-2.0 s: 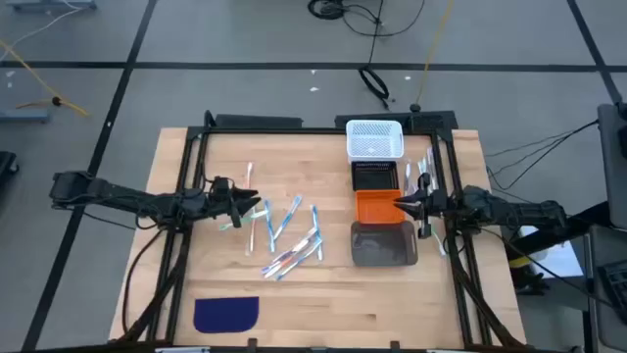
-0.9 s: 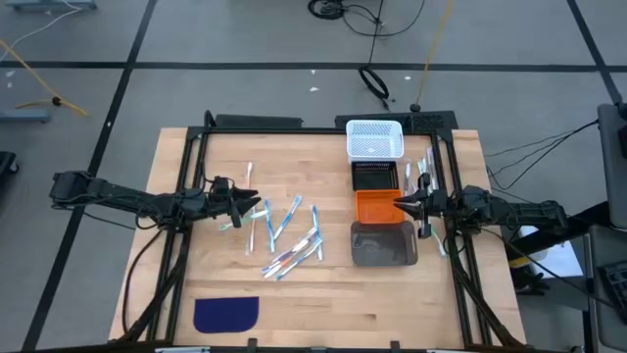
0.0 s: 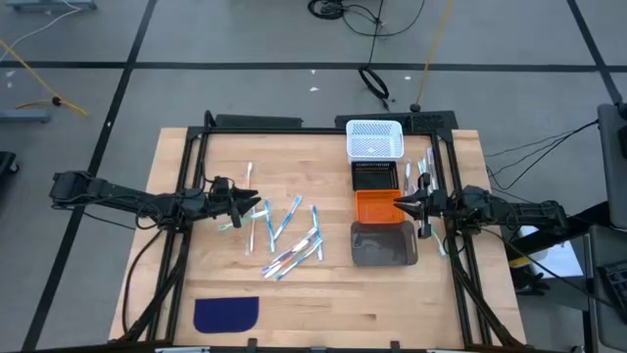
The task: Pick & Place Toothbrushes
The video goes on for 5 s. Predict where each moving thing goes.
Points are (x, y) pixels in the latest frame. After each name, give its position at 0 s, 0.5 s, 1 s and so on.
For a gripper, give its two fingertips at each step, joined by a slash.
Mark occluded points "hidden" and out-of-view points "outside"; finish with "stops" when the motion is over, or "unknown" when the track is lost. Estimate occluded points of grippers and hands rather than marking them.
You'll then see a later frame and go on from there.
robot's left gripper: (259, 193)/(261, 200) (259, 193)/(261, 199) (258, 189)/(261, 195) (254, 180)/(258, 185) (257, 174)/(260, 180) stops
robot's right gripper: (391, 207)/(391, 205) (391, 207)/(391, 204) (391, 204)/(391, 202) (398, 190)/(398, 188) (412, 166)/(414, 165) (420, 168)/(423, 167) (419, 170)/(428, 165) (418, 169)/(427, 164) (416, 170)/(425, 166) (417, 169)/(424, 166) (420, 170)/(421, 170)

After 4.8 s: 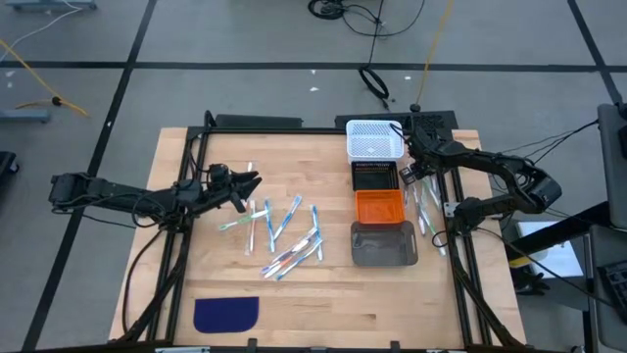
green wrapped toothbrush: (429, 185) (432, 177) (429, 168) (404, 160) (380, 164) (375, 169) (372, 173) (369, 176) (368, 180) (367, 206) (366, 227)
robot's left gripper: (259, 174)/(262, 179) (259, 174)/(262, 179) (277, 173)/(280, 180) (331, 172)/(333, 181) (370, 174)/(371, 183) (372, 174)/(374, 183) (371, 171)/(374, 181) (373, 178)/(374, 183) (374, 182)/(374, 182) (372, 203)/(372, 203) (370, 233)/(370, 233)
robot's right gripper: (419, 171)/(423, 169) (421, 169)/(421, 169) (423, 152)/(423, 152) (392, 145)/(392, 145) (374, 150)/(374, 150) (368, 158)/(368, 158) (367, 163)/(367, 163) (361, 165)/(361, 164) (361, 167)/(362, 163) (372, 171)/(373, 161) (377, 171)/(380, 162)

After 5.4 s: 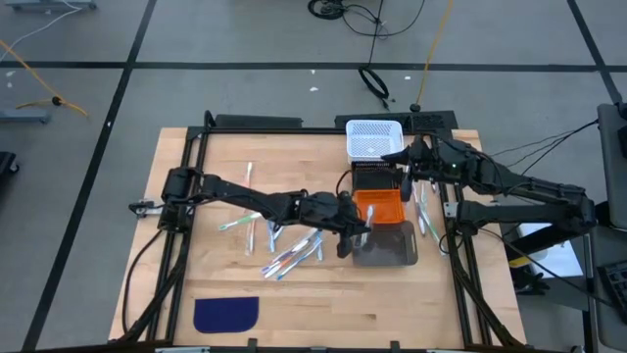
green wrapped toothbrush: (366, 227) (374, 231) (379, 235) (381, 242) stops
robot's left gripper: (371, 230)/(371, 230) (375, 237)/(375, 237) (379, 242)/(379, 242) (376, 240)/(377, 246) (376, 235)/(377, 246) (365, 217)/(366, 228) (347, 203)/(348, 214) (333, 192)/(334, 202) (324, 191)/(326, 201) (316, 192)/(319, 202) (317, 192)/(320, 203)
robot's right gripper: (378, 167)/(382, 158) (383, 165)/(387, 157) (387, 166)/(392, 158) (387, 167)/(392, 159) (395, 168)/(401, 161) (415, 177)/(423, 172) (423, 181)/(431, 177) (424, 187)/(432, 183) (420, 187)/(429, 184) stops

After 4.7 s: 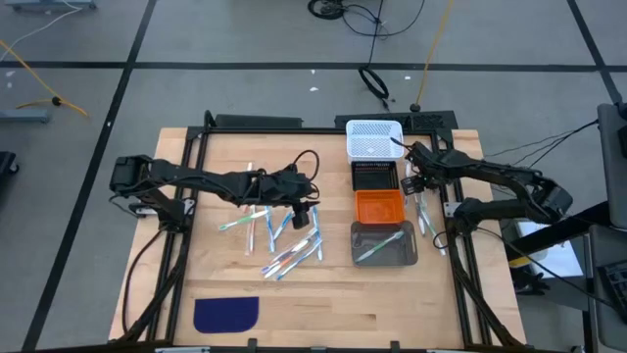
green wrapped toothbrush: (423, 183) (423, 183) (419, 175) (416, 167) (407, 161) (381, 166) (364, 176) (357, 183) (354, 183) stops
robot's left gripper: (317, 192)/(320, 202) (318, 193)/(321, 203) (320, 194)/(323, 205) (322, 193)/(325, 204) (332, 186)/(335, 197) (337, 179)/(340, 190) (342, 173)/(345, 184) (348, 176)/(350, 186) (349, 175)/(352, 185) (370, 184)/(371, 193) (371, 189)/(371, 189)
robot's right gripper: (419, 186)/(428, 184) (420, 186)/(429, 183) (424, 186)/(427, 185) (428, 176)/(428, 176) (411, 166)/(411, 166) (382, 171)/(382, 171) (368, 185)/(368, 185) (362, 190)/(362, 190) stops

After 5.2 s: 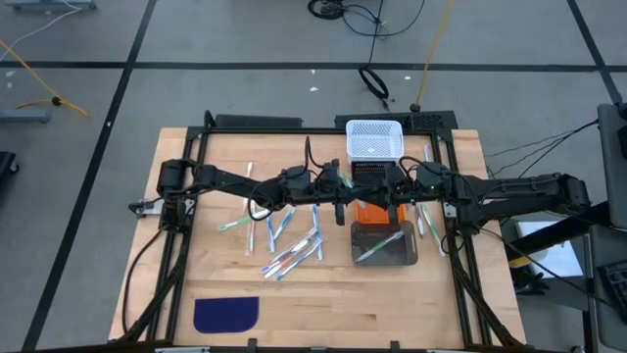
green wrapped toothbrush: (351, 186) (350, 191) hidden hidden hidden hidden (381, 240) (384, 243) stops
robot's left gripper: (371, 191)/(371, 191) (369, 195)/(369, 195) (367, 218)/(367, 218) (372, 224)/(372, 224) (399, 235)/(399, 235) (400, 240)/(400, 240) (397, 233)/(397, 241) (398, 226)/(399, 239) (392, 228)/(393, 240) (377, 225)/(377, 237) (374, 222)/(374, 234)
robot's right gripper: (359, 195)/(359, 195) (366, 199)/(366, 193) (373, 187)/(374, 181) (374, 179)/(375, 174) (375, 180)/(377, 175) (375, 181)/(377, 176) (376, 181)/(377, 176) (376, 182)/(378, 177) (393, 182)/(397, 178) (413, 186)/(418, 184) (417, 192)/(422, 189)

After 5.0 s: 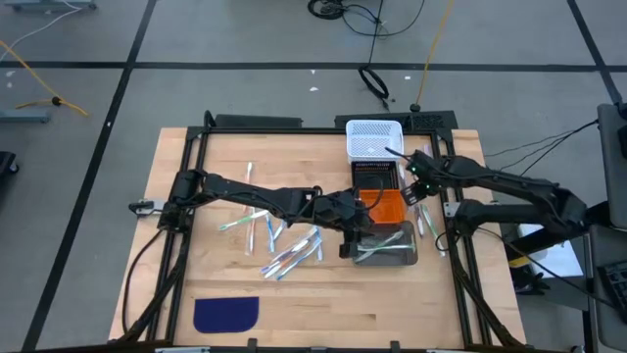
purple wrapped toothbrush: (418, 211) (418, 211) (418, 211) (420, 208) (417, 199) (405, 188) (392, 187) (390, 195) (388, 197) (385, 198) (382, 198)
robot's left gripper: (374, 222)/(374, 234) (374, 222)/(374, 234) (374, 222)/(374, 234) (374, 222)/(374, 234) (374, 222)/(374, 234) (378, 220)/(379, 233) (378, 202)/(381, 214) (388, 199)/(390, 210) (390, 196)/(392, 209) (391, 202)/(391, 203) (388, 205)/(388, 206)
robot's right gripper: (417, 192)/(422, 189) (416, 192)/(421, 190) (413, 195)/(418, 193) (417, 196)/(417, 195) (410, 182)/(410, 182) (396, 169)/(396, 169) (386, 176)/(386, 176) (385, 183)/(385, 183) (383, 186)/(383, 186) (378, 190)/(378, 190) (380, 193)/(380, 186)

